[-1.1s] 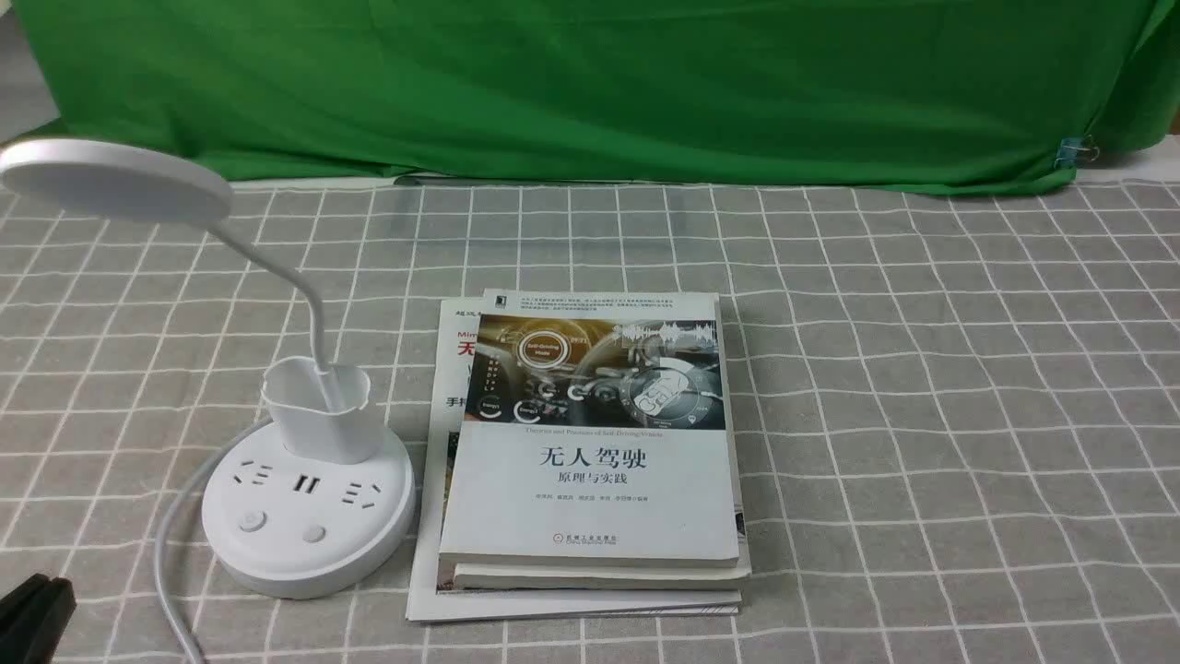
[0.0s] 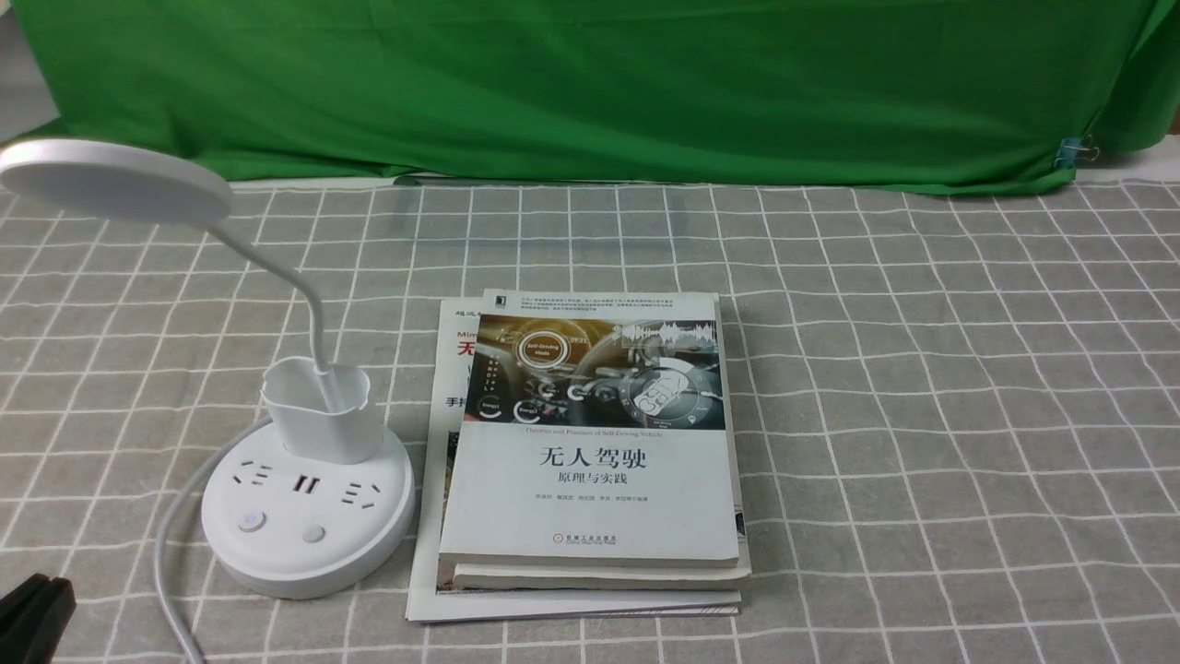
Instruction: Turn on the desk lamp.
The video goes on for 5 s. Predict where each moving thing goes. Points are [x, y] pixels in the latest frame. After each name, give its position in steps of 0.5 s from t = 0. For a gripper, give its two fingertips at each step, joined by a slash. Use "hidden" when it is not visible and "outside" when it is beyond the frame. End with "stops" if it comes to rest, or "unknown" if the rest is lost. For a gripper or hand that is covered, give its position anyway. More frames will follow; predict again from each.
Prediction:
robot's left gripper: [48, 596]/[52, 597] outside outside outside [139, 454]/[143, 454] [241, 503]/[244, 502] [322, 500]/[325, 500] [317, 530]/[320, 530] [323, 516]/[326, 516] [317, 517]/[320, 518] [321, 536]/[324, 537]

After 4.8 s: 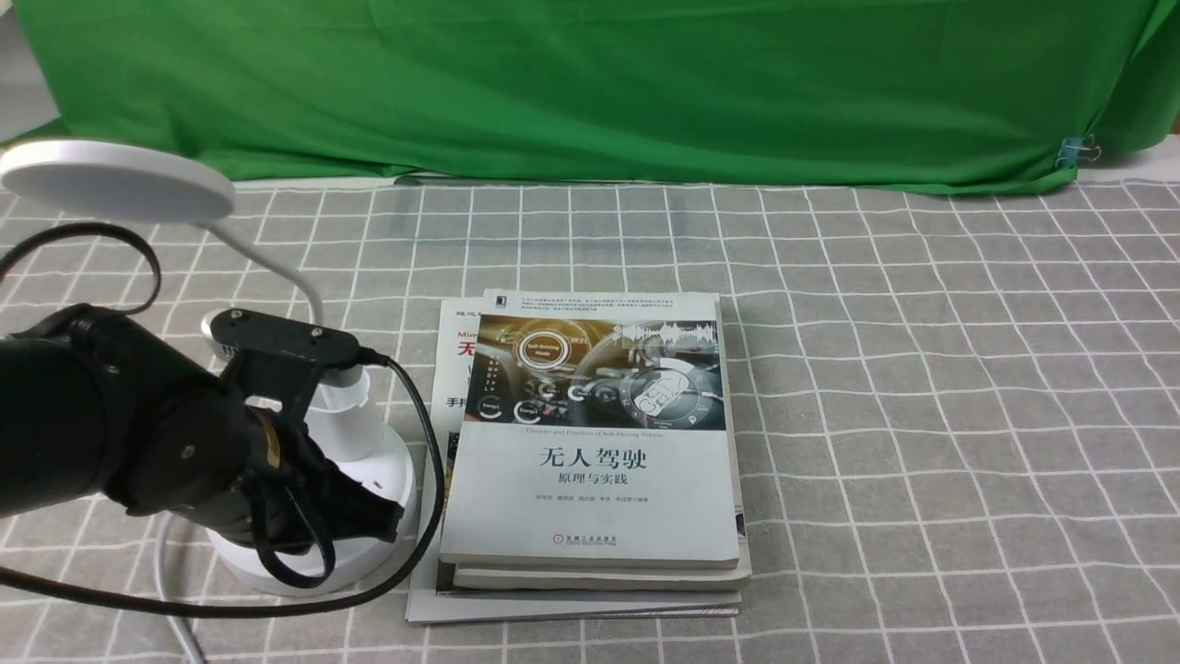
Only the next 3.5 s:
robot's left gripper: [319, 525]/[322, 525] [322, 522]/[325, 522] [254, 546]/[257, 547] [63, 486]/[67, 487] [17, 487]/[21, 489] [41, 571]/[45, 571] [52, 592]/[56, 593] [52, 592]/[56, 593]

